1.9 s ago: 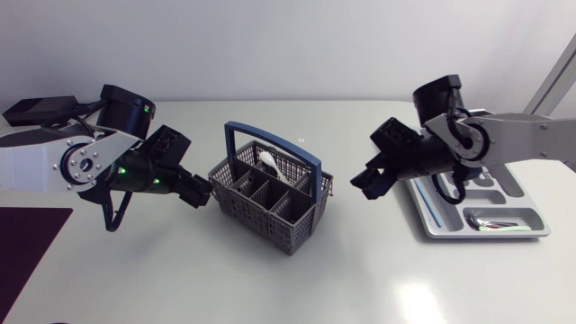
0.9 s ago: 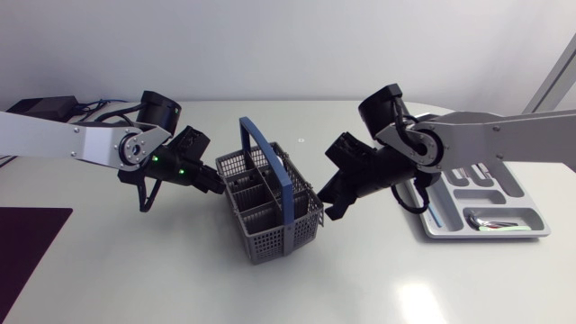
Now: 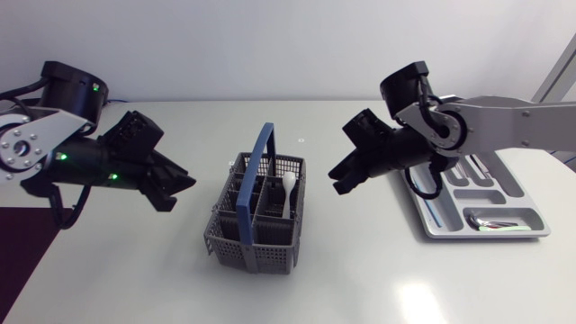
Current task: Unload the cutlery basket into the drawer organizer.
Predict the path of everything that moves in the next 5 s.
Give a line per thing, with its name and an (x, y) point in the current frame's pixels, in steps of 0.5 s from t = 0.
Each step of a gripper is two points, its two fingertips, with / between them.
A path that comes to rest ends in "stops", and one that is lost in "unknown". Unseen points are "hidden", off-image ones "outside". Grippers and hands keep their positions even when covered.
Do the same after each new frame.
gray cutlery basket with blue handle: (256, 207) (256, 207) (254, 204) (256, 201) (272, 199) (285, 195) stops
white plastic spoon: (288, 192) (288, 192) (285, 192) (280, 199) (287, 208) (298, 208) (298, 208) (298, 208) (298, 208) (295, 206) (290, 202)
robot's left gripper: (188, 174)/(197, 183) (195, 242)/(198, 259) (218, 240)/(222, 255) (204, 221)/(210, 232) (220, 200)/(226, 210) (221, 186)/(230, 199) (215, 175)/(228, 196) (227, 180)/(240, 204) (229, 180)/(241, 205) (229, 184)/(241, 209) (229, 187)/(240, 212)
robot's right gripper: (329, 178)/(330, 176) (313, 157)/(314, 156) (300, 161)/(301, 160) (306, 178)/(307, 177) (332, 205)/(333, 204) (347, 193)/(354, 189) (337, 187)/(350, 186) (315, 201)/(328, 200) (307, 204)/(320, 202) (305, 201)/(314, 200) (299, 193)/(302, 193)

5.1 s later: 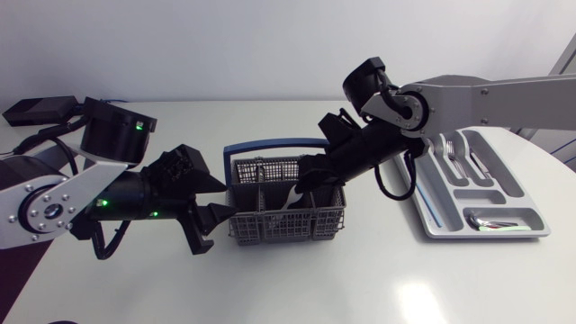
gray cutlery basket with blue handle: (284, 195) (288, 193) (288, 193) (288, 193) (288, 193) (288, 193) (288, 193) (284, 192) (277, 185) (273, 181) (273, 180)
white plastic spoon: (289, 202) (278, 197) (361, 158) (454, 194) (496, 210) (498, 220) stops
robot's left gripper: (228, 188)/(240, 212) (226, 188)/(238, 213) (225, 188)/(237, 213) (228, 190)/(240, 216) (235, 194)/(247, 221) (233, 194)/(246, 220) (213, 184)/(228, 208) (214, 195)/(228, 216) (215, 197)/(228, 216) (209, 184)/(223, 202) (187, 157)/(210, 181)
robot's right gripper: (296, 193)/(298, 193) (276, 193)/(277, 193) (365, 134)/(365, 134) (457, 193)/(457, 193) (520, 200)/(520, 200) (494, 223)/(503, 220) (438, 185)/(469, 172) (349, 208)/(376, 193) (334, 201)/(361, 186) (329, 202)/(356, 187) (353, 185)/(386, 170)

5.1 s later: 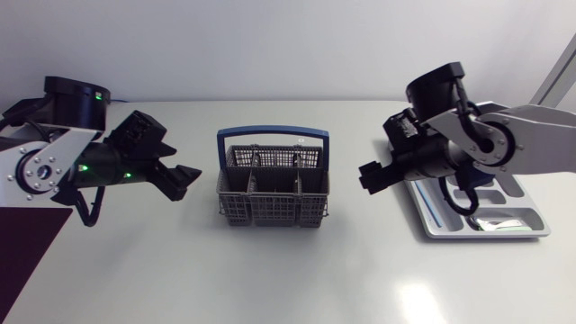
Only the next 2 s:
robot's left gripper: (177, 150)/(203, 173) (123, 134)/(161, 153) (92, 134)/(140, 154) (62, 165)/(116, 174) (73, 197)/(123, 201)
robot's right gripper: (364, 179)/(400, 165) (429, 163)/(475, 150) (454, 169)/(508, 155) (461, 183)/(519, 170) (458, 196)/(513, 193)

